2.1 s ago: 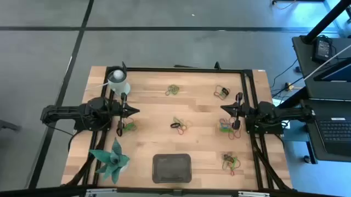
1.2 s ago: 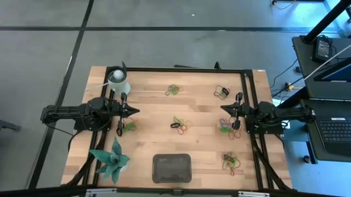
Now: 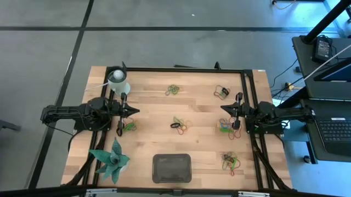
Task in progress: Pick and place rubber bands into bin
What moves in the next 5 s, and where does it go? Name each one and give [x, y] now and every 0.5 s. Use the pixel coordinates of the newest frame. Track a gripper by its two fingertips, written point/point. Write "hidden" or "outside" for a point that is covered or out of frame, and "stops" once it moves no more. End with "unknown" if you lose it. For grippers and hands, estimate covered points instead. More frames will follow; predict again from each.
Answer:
robot's right gripper: [221, 107]/[221, 107] [221, 107]/[221, 107] [221, 107]/[221, 107] [221, 107]/[221, 107] [219, 95]/[219, 95] [186, 101]/[186, 100] [175, 118]/[174, 113] [176, 127]/[175, 123] [175, 129]/[174, 126] [175, 128]/[175, 128] [174, 124]/[174, 124]

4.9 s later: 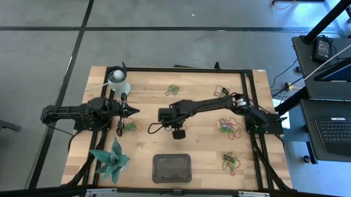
black rubber band: hidden hidden [178, 131] hidden hidden hidden hidden hidden hidden hidden [175, 173]
robot's right gripper: [174, 125]/[174, 125] [178, 119]/[178, 119] [181, 138]/[181, 138] [177, 155]/[177, 155] [177, 165]/[177, 165] [176, 173]/[176, 173] [176, 174]/[175, 171] [177, 172]/[176, 168] [176, 158]/[176, 156] [181, 138]/[181, 138] [200, 132]/[200, 132]

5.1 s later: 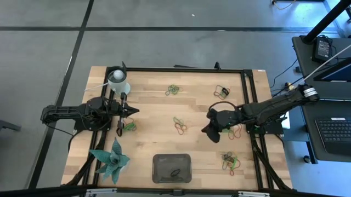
robot's left gripper: [139, 111]/[139, 111] [138, 104]/[138, 104] [147, 101]/[147, 101] [139, 109]/[139, 109] [126, 114]/[130, 116] [122, 114]/[127, 115] [123, 117]/[127, 117] [124, 118]/[126, 119] [129, 115]/[129, 115] [132, 113]/[132, 113] [133, 116]/[134, 118]
robot's right gripper: [202, 132]/[202, 132] [203, 124]/[203, 124] [206, 117]/[206, 117] [208, 116]/[208, 116] stops

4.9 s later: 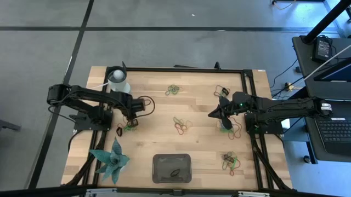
red rubber band: [126, 121] [126, 121] [126, 121] [126, 121] [126, 121] [126, 121] [126, 121] hidden [149, 113] [157, 123] [171, 155]
robot's left gripper: [133, 115]/[134, 117] [132, 115]/[133, 119] [129, 118]/[132, 120] [130, 116]/[133, 116] [131, 118]/[134, 117] [134, 118]/[134, 118] [140, 114]/[140, 114] [144, 105]/[144, 105] [151, 110]/[151, 110] [159, 120]/[159, 120] [178, 146]/[178, 146]
robot's right gripper: [208, 116]/[208, 116] [206, 109]/[206, 109] [206, 109]/[206, 109] [206, 109]/[206, 109] [206, 112]/[206, 112] [207, 115]/[207, 114] stops

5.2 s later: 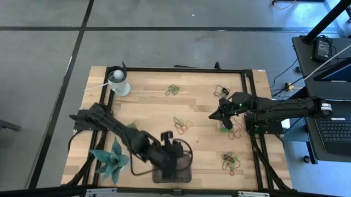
robot's left gripper: [180, 157]/[180, 157] [173, 171]/[173, 171] [172, 166]/[173, 169] [168, 156]/[169, 159] [173, 132]/[173, 132] [171, 115]/[171, 115] [153, 104]/[153, 104] [144, 100]/[144, 100] stops
robot's right gripper: [209, 118]/[209, 118] [209, 118]/[209, 118] [209, 118]/[209, 118] [209, 119]/[209, 118] [208, 117]/[208, 116] [205, 105]/[205, 104] [190, 97]/[190, 97] [169, 86]/[169, 85] [167, 89]/[170, 87] [169, 94]/[172, 92] [172, 93]/[176, 92]

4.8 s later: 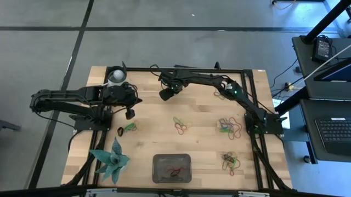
dark green rubber band: hidden hidden [172, 90] [172, 90] hidden hidden hidden hidden hidden hidden [165, 101]
robot's right gripper: [170, 94]/[173, 92] [173, 93]/[176, 91] [178, 94]/[178, 94] [179, 95]/[179, 95] [171, 96]/[172, 93] [174, 96]/[174, 95] [174, 93]/[174, 93] [175, 94]/[175, 94] [172, 99]/[172, 99] [165, 100]/[165, 100] [170, 87]/[170, 87]

